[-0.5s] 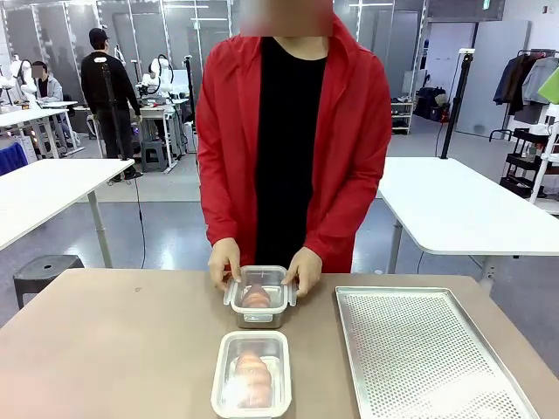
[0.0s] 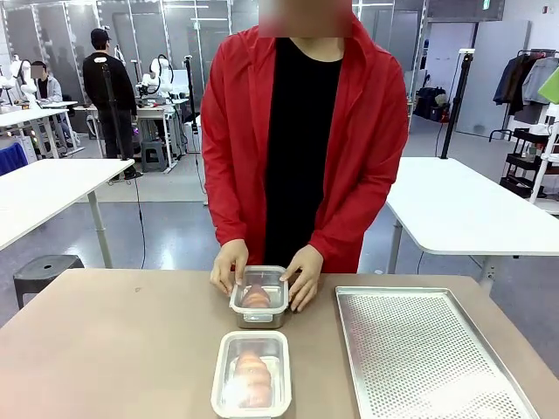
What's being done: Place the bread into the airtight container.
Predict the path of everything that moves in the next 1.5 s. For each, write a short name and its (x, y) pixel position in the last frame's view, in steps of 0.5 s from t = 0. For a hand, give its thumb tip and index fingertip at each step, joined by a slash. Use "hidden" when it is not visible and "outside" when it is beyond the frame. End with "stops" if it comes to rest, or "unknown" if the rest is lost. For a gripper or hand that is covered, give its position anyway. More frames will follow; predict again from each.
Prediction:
hand on the left: (239, 283)/(231, 292) (252, 292)/(251, 316) (238, 282)/(238, 301) (214, 265)/(215, 274)
hand on the right: (282, 279)/(289, 299) (262, 271)/(260, 283) (275, 251)/(272, 262) (302, 223)/(301, 236)

